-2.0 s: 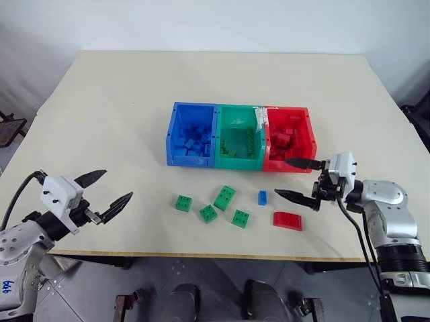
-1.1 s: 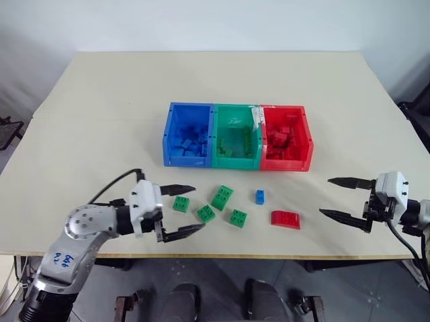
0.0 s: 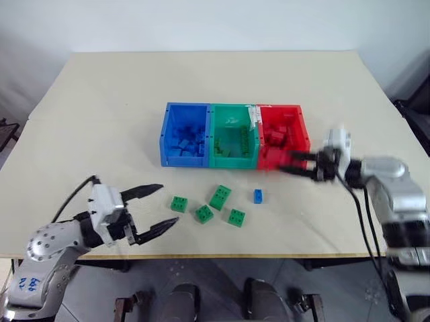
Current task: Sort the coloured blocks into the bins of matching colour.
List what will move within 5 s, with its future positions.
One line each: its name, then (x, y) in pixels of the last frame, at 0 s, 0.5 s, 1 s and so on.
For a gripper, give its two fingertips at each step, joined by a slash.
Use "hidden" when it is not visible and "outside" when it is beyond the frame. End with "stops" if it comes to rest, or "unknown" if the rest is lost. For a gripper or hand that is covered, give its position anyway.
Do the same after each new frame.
red curved block: (277, 158) (277, 143) (272, 143) hidden hidden hidden hidden (267, 142) (271, 144) (269, 143) hidden
small blue block: (258, 196) (261, 198) (256, 196) (238, 185) (211, 166) (184, 147) (177, 144) stops
square green block: (236, 217) (239, 220) (235, 218) (233, 218) (232, 219) (232, 219) (232, 220) (230, 219) (233, 219) (231, 195) (227, 118)
left gripper: (164, 186)/(179, 218) (133, 183)/(154, 210) (169, 184)/(183, 216) (163, 188)/(178, 218) (140, 194)/(161, 220) (117, 200)/(144, 221) (123, 191)/(148, 215) (187, 199)/(196, 233) (168, 209)/(178, 243) (155, 206)/(168, 237) (134, 195)/(155, 221)
right gripper: (285, 154)/(277, 168) (279, 119)/(262, 141) (308, 173)/(303, 201) (275, 174)/(272, 201) (236, 151)/(230, 174) (198, 129)/(187, 146) (221, 129)/(212, 160) (282, 189)/(281, 221) (232, 204)/(228, 235) (231, 188)/(226, 202) (238, 115)/(227, 130)

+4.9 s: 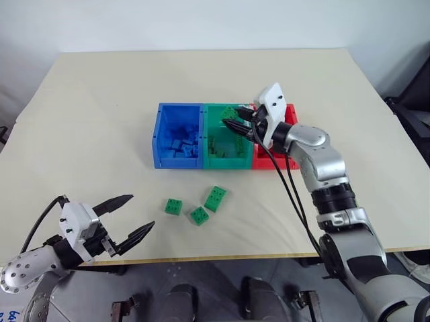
red curved block: hidden (270, 144) (261, 141) hidden hidden hidden hidden (265, 140) (270, 141) (274, 141) (279, 142)
square green block: (229, 115) (217, 134) (209, 134) (210, 133) (210, 133) (210, 133) (213, 131) (212, 131) (216, 131) (221, 131) (225, 131)
long green block: (215, 199) (216, 199) (210, 199) (215, 184) (223, 159) (230, 135) (228, 136) (228, 136) (233, 136) (238, 136) (241, 136)
square green block: (199, 216) (200, 216) (195, 217) (196, 216) (195, 217) (195, 217) (196, 217) (196, 218) (199, 217) (201, 215) (222, 144)
left gripper: (134, 195)/(155, 221) (135, 195)/(157, 221) (160, 191)/(176, 219) (152, 188)/(170, 216) (147, 181)/(167, 208) (141, 174)/(164, 201) (140, 181)/(161, 206) (112, 203)/(130, 229) (163, 203)/(177, 228) (204, 205)/(213, 224) (222, 136)/(235, 151)
right gripper: (234, 109)/(222, 120) (256, 141)/(248, 170) (245, 169)/(249, 201) (232, 163)/(237, 191) (235, 147)/(235, 168) (237, 131)/(233, 145) (238, 119)/(225, 143) (267, 179)/(271, 212) (265, 190)/(268, 225) (264, 199)/(266, 235) (290, 160)/(270, 187)

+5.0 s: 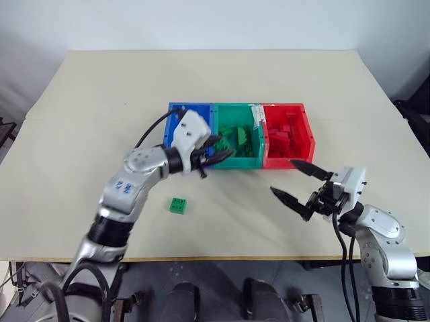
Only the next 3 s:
square green block: (222, 144) (229, 135) (229, 137) (229, 138) (228, 138) (232, 138) (228, 138)
square green block: (178, 205) (176, 206) (175, 206) (175, 206) (175, 207) (190, 192) (226, 136)
left gripper: (222, 136)/(235, 151) (231, 112)/(249, 132) (143, 166)/(163, 189) (153, 195)/(164, 226) (178, 196)/(180, 226) (194, 183)/(199, 202) (229, 126)/(238, 141)
right gripper: (290, 160)/(270, 187) (300, 153)/(274, 176) (262, 176)/(256, 210) (254, 187)/(257, 223) (258, 195)/(262, 231) (268, 188)/(265, 221) (298, 158)/(276, 183)

